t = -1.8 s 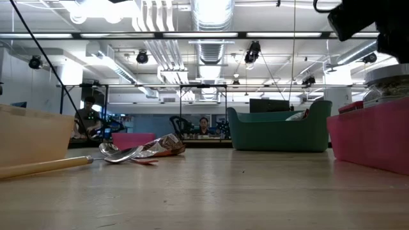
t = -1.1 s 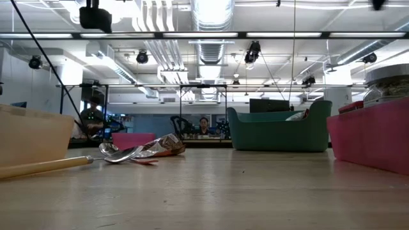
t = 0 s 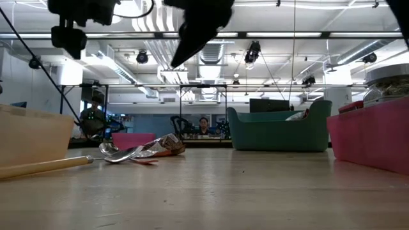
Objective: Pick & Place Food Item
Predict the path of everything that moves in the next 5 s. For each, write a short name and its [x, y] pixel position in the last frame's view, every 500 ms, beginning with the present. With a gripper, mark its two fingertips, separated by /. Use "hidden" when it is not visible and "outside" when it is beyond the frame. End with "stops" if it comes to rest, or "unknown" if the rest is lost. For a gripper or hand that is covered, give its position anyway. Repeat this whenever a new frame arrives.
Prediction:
brown foil food pouch: [160, 147] [160, 147] [160, 147] [160, 144] [163, 133] [170, 88] [173, 21] [175, 0] hidden hidden hidden
robot's left gripper: [79, 58]/[84, 27] [61, 64]/[63, 33] [55, 62]/[54, 30] [56, 62]/[54, 29] [56, 62]/[54, 29] [89, 58]/[94, 28] [140, 18]/outside outside outside outside outside
robot's right gripper: [178, 59]/[175, 65] [157, 112]/[154, 111] [172, 144]/[167, 140] [171, 150]/[166, 145] [180, 152]/[179, 151] [180, 104]/[181, 105] [178, 25]/[181, 28] outside outside outside outside

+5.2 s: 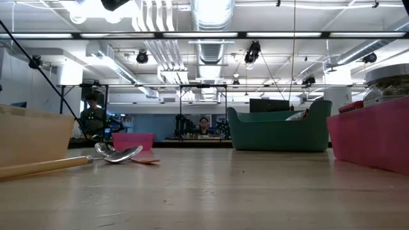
brown foil food pouch: hidden hidden [152, 0] [153, 0] [156, 0] [157, 0] [160, 0] [215, 1] [256, 2] [298, 3] [348, 22]
robot's left gripper: outside outside outside outside outside outside outside [141, 1]/outside outside stops
robot's right gripper: outside outside outside outside outside outside outside outside outside outside [355, 4]/[355, 4]

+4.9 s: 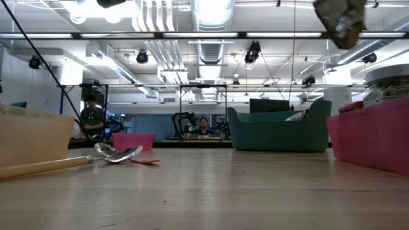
brown foil food pouch: [341, 16] [373, 46] [380, 74] [374, 70] [369, 66] [378, 74] [387, 82] [390, 101] [390, 106] hidden hidden
robot's right gripper: outside [378, 35]/[378, 35] [388, 68]/[388, 68] [382, 82]/[382, 82] [374, 57]/[374, 57] [387, 64]/[387, 64] [403, 75]/[403, 75] [404, 98]/[404, 98] [406, 108]/[406, 108] outside outside

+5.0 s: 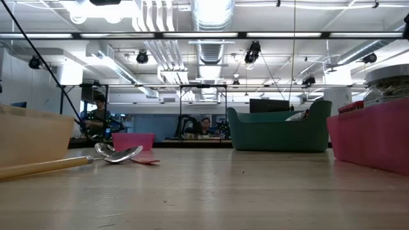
robot's right gripper: outside [385, 87]/[393, 92] [364, 73]/[370, 78] [343, 36]/[345, 39] outside/[349, 2] outside outside outside outside outside outside

